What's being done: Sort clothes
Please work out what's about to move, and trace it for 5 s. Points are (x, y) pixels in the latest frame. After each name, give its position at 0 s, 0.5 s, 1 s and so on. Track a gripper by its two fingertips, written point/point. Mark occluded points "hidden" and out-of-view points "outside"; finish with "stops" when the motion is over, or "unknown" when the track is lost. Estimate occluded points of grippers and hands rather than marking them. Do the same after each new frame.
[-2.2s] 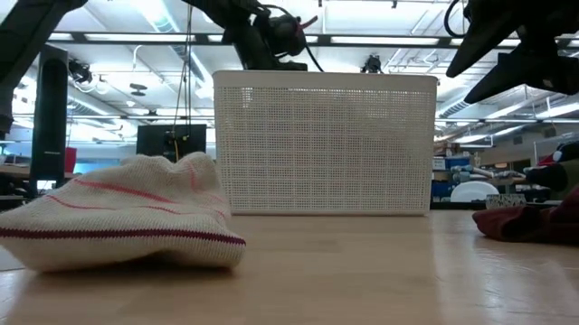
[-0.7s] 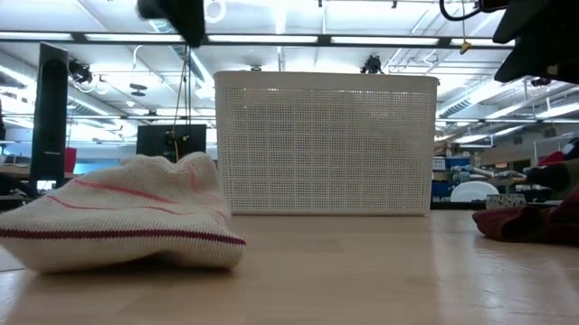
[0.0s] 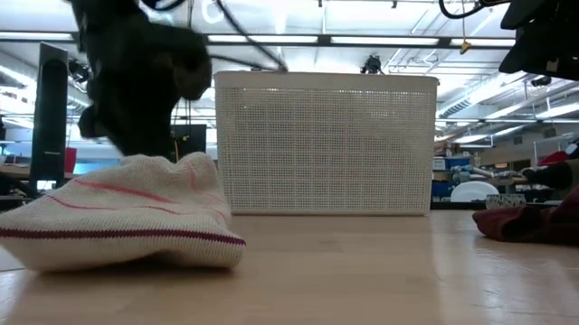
beige sock with tag: hidden hidden (166, 172) (264, 88) (318, 61) (347, 69) (364, 74) hidden hidden hidden hidden
robot's left gripper: (157, 181)/(165, 175) (132, 237)/(136, 236) (189, 156)/(189, 156) (283, 33)/(283, 33) outside (346, 17)/(347, 17) (336, 58)/(340, 49) (304, 6)/outside outside (196, 4)/outside (184, 113)/(167, 93)
robot's right gripper: (511, 25)/(508, 67) (511, 25)/(507, 67) (510, 25)/(507, 67) (506, 25)/(503, 66) (471, 27)/(475, 64) (421, 49)/(433, 79) (410, 57)/(424, 84) (422, 53)/(434, 82) (455, 31)/(462, 69) (478, 9)/(480, 53) outside/(488, 46)

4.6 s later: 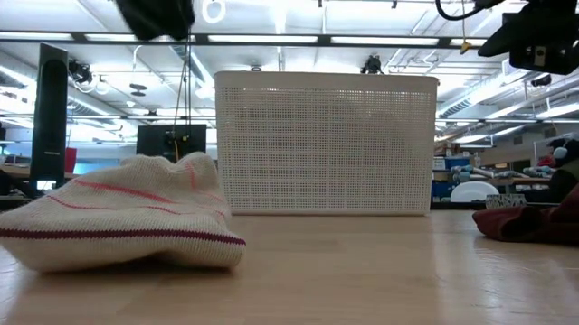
cream sock with red stripes: (129, 217) (129, 229) (180, 187) (306, 67) (345, 9) hidden hidden hidden hidden hidden hidden
robot's left gripper: (181, 35)/(171, 10) (177, 139)/(158, 122) (152, 244)/(147, 244) (283, 62)/(283, 62) (328, 11)/(328, 11) (341, 32)/(341, 32) (338, 46)/(342, 42) (318, 42)/(322, 33) outside outside outside
robot's right gripper: (483, 6)/(484, 52) outside/(490, 45) outside/(493, 45) outside/(491, 46) (480, 5)/(483, 50) (448, 25)/(459, 62) (452, 40)/(467, 74) (481, 37)/(496, 74) (559, 8)/(559, 46) outside outside

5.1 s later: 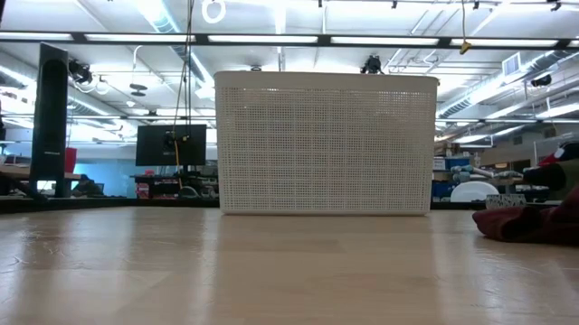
maroon cloth: (539, 221) (539, 221) (525, 210) (475, 163) (376, 60) (346, 21) (341, 53) (346, 100) (346, 102) (346, 93) (346, 92)
robot's left gripper: outside outside outside (146, 30)/(134, 10) (120, 78)/(112, 66) (111, 69)/(103, 56) (111, 69)/(103, 56) (111, 69)/(103, 56) (114, 63)/(106, 49) (122, 47)/(114, 31) (131, 29)/(123, 12)
robot's right gripper: outside outside outside (498, 110)/(498, 110) outside outside outside (327, 110)/(327, 110) (327, 118)/(330, 120) (324, 62)/(332, 71) (356, 23)/(362, 35)

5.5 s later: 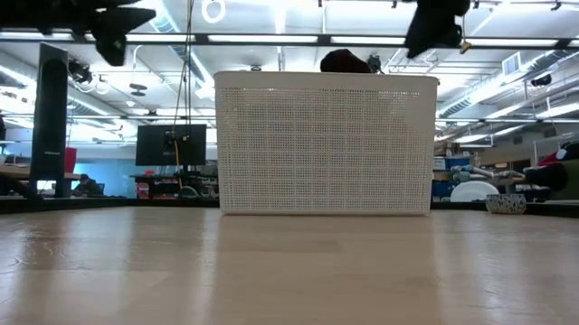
robot's left gripper: (155, 13)/outside (149, 27)/(135, 11) (163, 61)/(154, 49) (159, 74)/(147, 62) (149, 83)/(138, 71) (156, 94)/(149, 85) (156, 93)/(149, 83) (156, 92)/(149, 82) stops
robot's right gripper: (408, 50)/(412, 60) (380, 41)/(380, 57) (369, 40)/(369, 60) (371, 45)/(371, 64) (374, 45)/(374, 64) (378, 60)/(379, 77) (405, 71)/(402, 87) (437, 82)/(428, 99) (460, 88)/(448, 103) (474, 97)/(462, 110) (463, 97)/(454, 106)

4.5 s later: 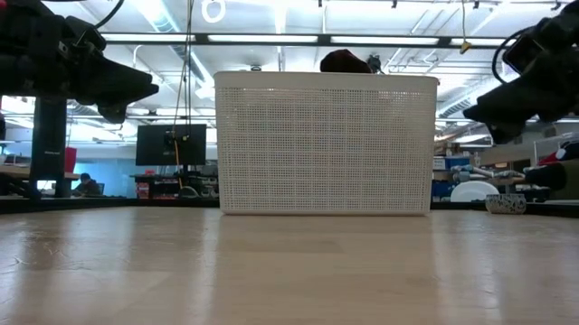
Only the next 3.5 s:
robot's right gripper: (474, 97)/(462, 110) (463, 97)/(454, 106) (458, 129)/(455, 133) (440, 114)/(441, 118) stops

